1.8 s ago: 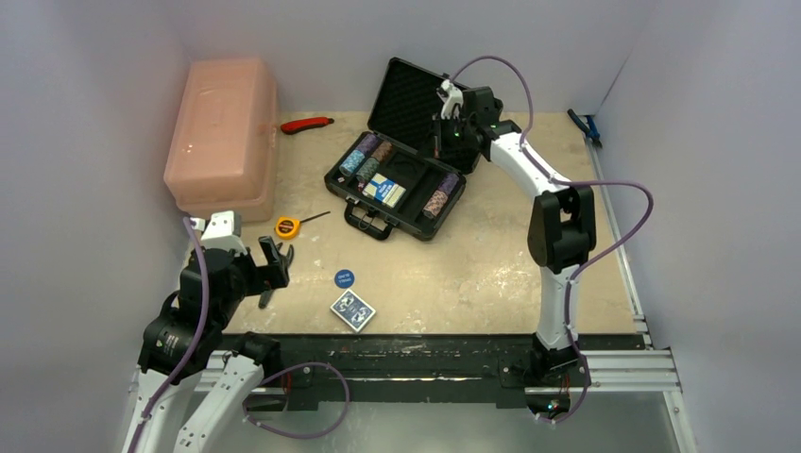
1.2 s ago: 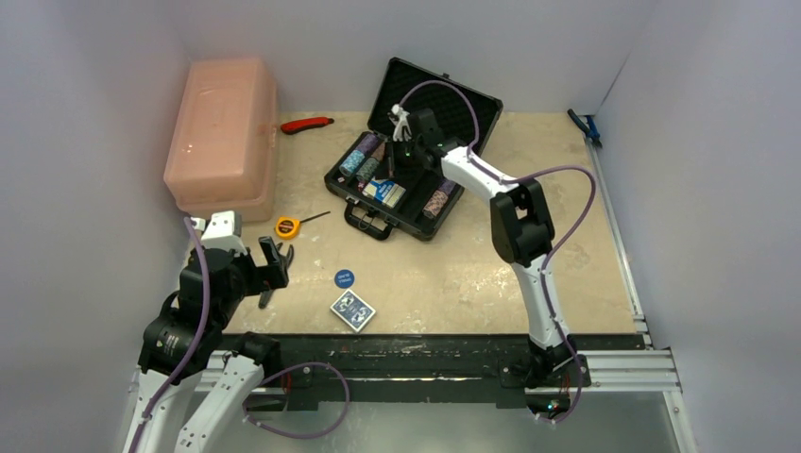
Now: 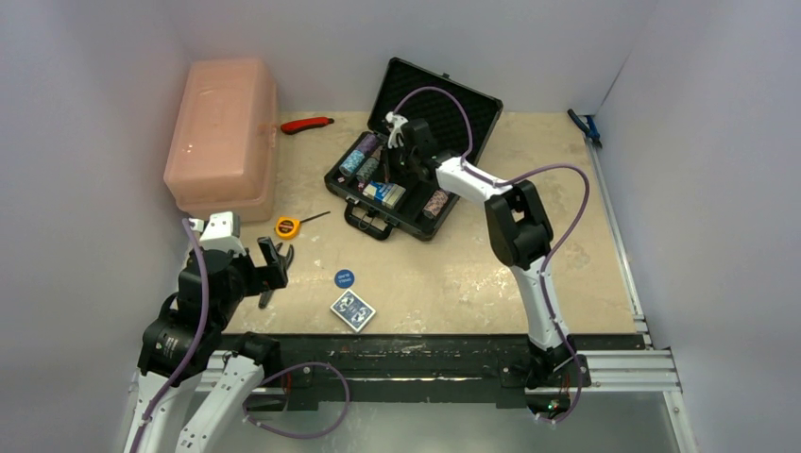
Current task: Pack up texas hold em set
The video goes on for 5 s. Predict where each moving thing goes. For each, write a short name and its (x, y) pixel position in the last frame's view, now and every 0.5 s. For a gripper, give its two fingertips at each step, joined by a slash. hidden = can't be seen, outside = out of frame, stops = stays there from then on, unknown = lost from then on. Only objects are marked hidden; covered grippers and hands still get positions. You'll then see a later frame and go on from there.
robot's right gripper: (374, 179)/(374, 179) (367, 191)/(373, 189) (373, 183)/(378, 181) (376, 191)/(380, 190) (378, 195)/(386, 191) (382, 198)/(392, 194) (379, 200)/(393, 192) (370, 228)/(397, 210) (360, 261)/(384, 238) (338, 274)/(365, 255) (329, 284)/(355, 265)

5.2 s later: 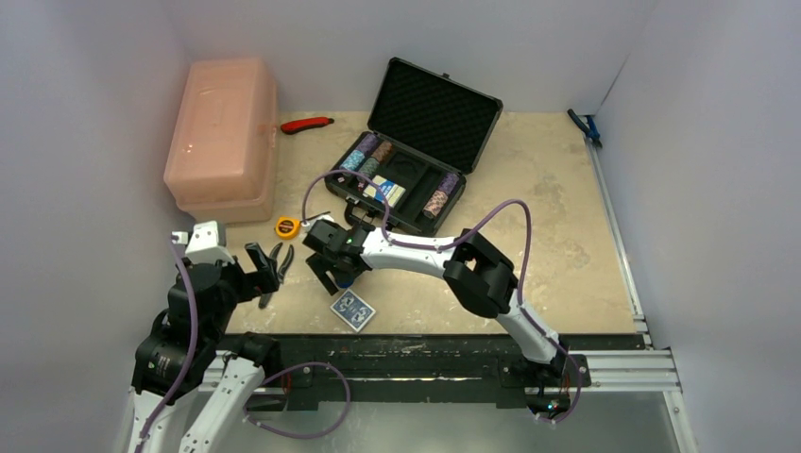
robot's right gripper: (333, 287)/(357, 270) (334, 287)/(353, 272) (335, 287)/(349, 276) (329, 286)/(342, 275) (313, 278)/(327, 268) (318, 253)/(332, 244) (345, 200)/(360, 194) (357, 180)/(373, 174) (378, 162)/(393, 157) (389, 158)/(404, 154) (396, 159)/(410, 156)

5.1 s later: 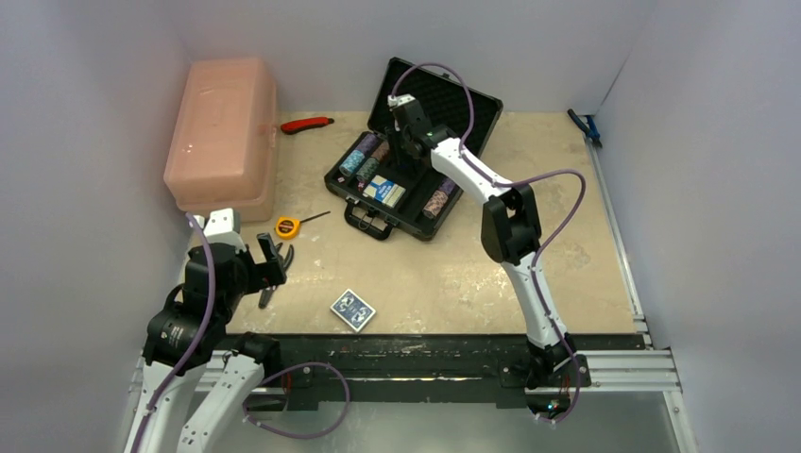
robot's right gripper: (397, 159)/(411, 155) (399, 157)/(413, 153) (399, 168)/(413, 164) (400, 168)/(414, 164) (398, 169)/(416, 164) (396, 169)/(419, 163) (398, 170)/(423, 162) (410, 176)/(440, 166) (419, 202)/(448, 192) (396, 235)/(423, 219) (363, 272)/(386, 249)

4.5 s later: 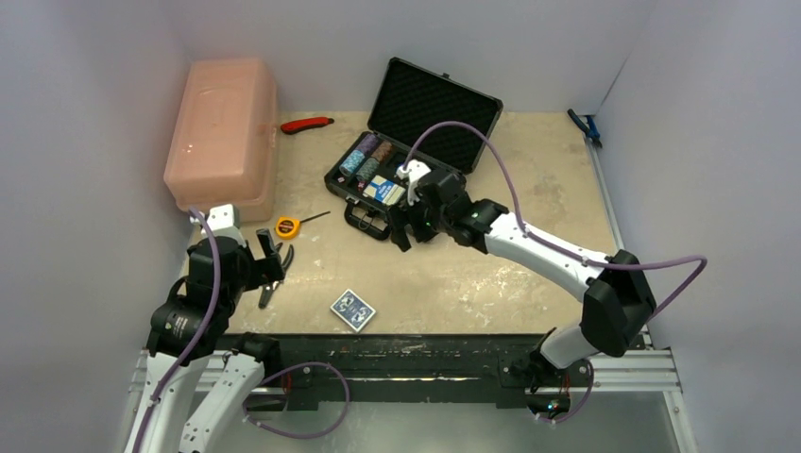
robot's right gripper: (392, 238)/(419, 222) (361, 273)/(384, 250) (351, 290)/(373, 263) (341, 311)/(365, 284) (340, 321)/(364, 294) (341, 324)/(364, 298) (341, 323)/(361, 299) (342, 323)/(359, 303) (343, 320)/(360, 300) (349, 303)/(365, 283) (361, 268)/(376, 248)

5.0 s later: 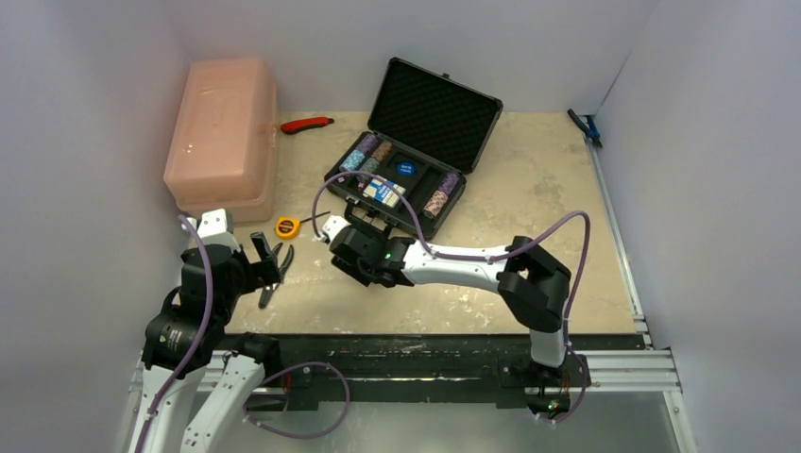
blue-backed card deck: hidden hidden (427, 144) (424, 143) (414, 148) (411, 158) (405, 155) (403, 159) stops
robot's right gripper: (363, 266)/(378, 246) (394, 231)/(409, 210) (408, 185)/(424, 164) (421, 155)/(437, 136) (412, 154)/(425, 135) (408, 164)/(420, 147) (399, 159)/(411, 142) (398, 164)/(409, 148) (398, 167)/(409, 151) (399, 171)/(410, 155) (400, 174)/(411, 157)

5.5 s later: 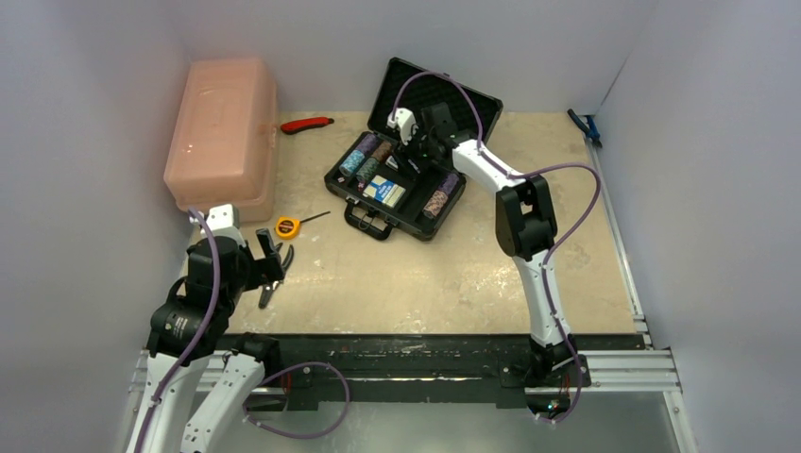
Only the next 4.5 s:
robot's right gripper: (401, 173)/(412, 157) (405, 180)/(422, 161) (401, 163)/(412, 155) (377, 165)/(381, 163) (381, 150)/(382, 150) (385, 153)/(387, 153) (384, 159)/(386, 158) (387, 158)/(389, 157) (395, 165)/(403, 161) (392, 135)/(402, 132)

